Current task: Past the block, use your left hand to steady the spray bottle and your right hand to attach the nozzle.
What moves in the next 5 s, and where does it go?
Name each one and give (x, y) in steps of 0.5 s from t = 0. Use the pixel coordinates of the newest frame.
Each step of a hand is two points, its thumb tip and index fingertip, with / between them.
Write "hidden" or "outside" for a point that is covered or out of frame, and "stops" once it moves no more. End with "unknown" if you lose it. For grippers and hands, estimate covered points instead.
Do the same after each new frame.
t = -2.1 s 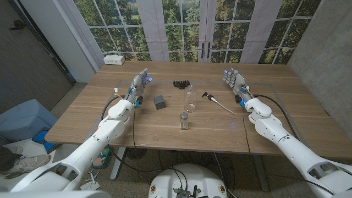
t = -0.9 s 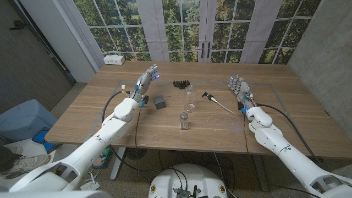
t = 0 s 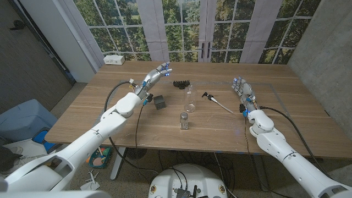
left hand: (169, 74)/(169, 63) (178, 74)/(175, 64) (183, 79)/(181, 69) (188, 84)/(186, 73) (192, 89)/(192, 77) (194, 94)/(193, 82) (194, 97)/(195, 87) (193, 99)/(195, 90) stops
right hand: (235, 80)/(239, 77) (237, 80)/(241, 78) (238, 82)/(243, 79) (240, 83)/(245, 81) (242, 84)/(246, 82) (244, 85)/(248, 83) (244, 86)/(248, 83) (243, 86)/(246, 83) (241, 86)/(241, 83) (236, 88)/(234, 85) (228, 87)/(230, 84)

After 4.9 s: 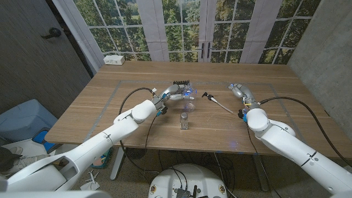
black pump nozzle with white tube: (215, 101) (215, 101) (215, 101) (215, 101) (215, 101) (215, 101) (215, 101) (216, 101) (214, 98) (213, 95) (214, 90)
right hand: (230, 87)/(231, 85) (222, 87)/(225, 83) (215, 89)/(219, 85) (208, 92)/(214, 86) (207, 94)/(212, 88) (207, 96)/(210, 91) (207, 98)/(210, 94) (208, 99)/(210, 95) (207, 97)/(208, 93) (207, 92)/(210, 89) (208, 86)/(211, 83)

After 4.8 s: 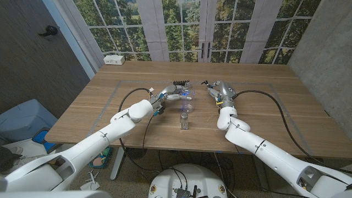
clear plastic bottle: (188, 98) (188, 98) (188, 98) (189, 98) (189, 98) (190, 98) (192, 99) (194, 100) stops
black pump nozzle with white tube: (213, 92) (214, 86) (213, 81) (214, 76) (216, 73) (216, 67) (215, 65) (213, 60) (210, 58) (209, 57) (211, 56)
left hand: (191, 98)/(193, 91) (191, 98)/(193, 91) (192, 98)/(193, 91) (192, 98)/(194, 91) (193, 98)/(194, 91) (195, 98)/(195, 91) (196, 99)/(197, 92) (199, 101)/(199, 94) (201, 104)/(200, 96) stops
right hand: (208, 89)/(211, 85) (208, 82)/(212, 80) (210, 76)/(213, 74) (211, 70)/(215, 69) (214, 65)/(219, 64) (215, 59)/(221, 59) (214, 56)/(220, 53) (212, 52)/(217, 50) (210, 50)/(215, 48) stops

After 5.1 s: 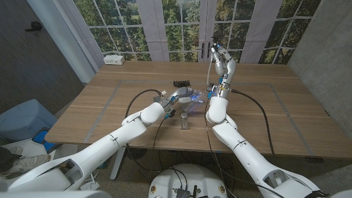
clear plastic bottle: (194, 102) (195, 100) (196, 97) (197, 95) (198, 92) (198, 91) (199, 91) (200, 91) (201, 91) (202, 92) (203, 95)
black pump nozzle with white tube: (212, 55) (214, 56) (216, 57) (218, 58) (217, 62) (215, 65) (215, 69) (216, 72) (217, 76) (220, 69) (223, 60)
left hand: (203, 102)/(200, 95) (204, 99)/(200, 92) (204, 97)/(201, 89) (205, 95)/(201, 86) (205, 92)/(200, 84) (205, 90)/(201, 82) (206, 90)/(201, 82) (206, 91)/(202, 82) (207, 91)/(203, 82) (209, 93)/(204, 84) (210, 96)/(206, 87)
right hand: (212, 48)/(217, 46) (214, 49)/(219, 46) (217, 49)/(222, 47) (219, 50)/(224, 48) (218, 53)/(223, 51) (216, 58)/(220, 56) (216, 61)/(220, 60) (216, 64)/(220, 62) (217, 68)/(221, 65) (220, 62)/(225, 58) (223, 52)/(228, 49)

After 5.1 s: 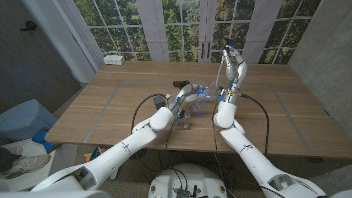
clear plastic bottle: (203, 96) (203, 97) (202, 97) (201, 96) (200, 95) (199, 94) (198, 94) (196, 93) (194, 92) (191, 92) (190, 91)
black pump nozzle with white tube: (223, 58) (223, 53) (221, 54) (220, 55) (220, 58) (218, 62) (216, 67) (213, 72) (210, 75) stops
left hand: (211, 97)/(207, 88) (211, 98)/(207, 89) (209, 98)/(206, 88) (209, 97)/(205, 88) (209, 96)/(204, 87) (208, 95)/(203, 85) (207, 94)/(201, 84) (204, 93)/(199, 83) (201, 93)/(197, 83) (199, 93)/(195, 82) (198, 91)/(194, 81)
right hand: (224, 51)/(229, 47) (224, 45)/(229, 42) (222, 45)/(228, 41) (221, 47)/(227, 43) (221, 49)/(226, 46) (219, 54)/(224, 51) (218, 58)/(223, 56) (216, 63)/(222, 60) (215, 68)/(221, 65) (213, 71)/(219, 69) (212, 73)/(217, 71)

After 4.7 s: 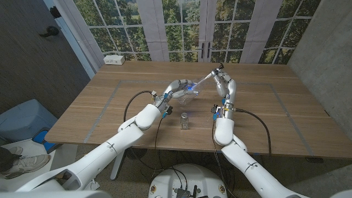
black pump nozzle with white tube: (208, 76) (207, 76) (206, 75) (202, 77) (202, 76) (201, 74) (201, 74) (201, 75) (202, 76) (203, 78) (204, 80)
left hand: (198, 92)/(194, 82) (198, 91)/(194, 81) (198, 89)/(194, 80) (199, 89)/(195, 79) (201, 87)/(197, 77) (201, 85)/(197, 75) (201, 85)/(197, 76) (201, 86)/(196, 77) (202, 87)/(197, 78) (202, 89)/(198, 79) (203, 90)/(198, 80)
right hand: (213, 72)/(218, 70) (211, 74)/(217, 72) (209, 76)/(215, 74) (207, 75)/(212, 72) (209, 73)/(212, 70) (213, 73)/(215, 70) (217, 74)/(217, 71) (221, 76)/(219, 73) (220, 76)/(217, 73) (216, 76)/(214, 73) (212, 76)/(210, 72)

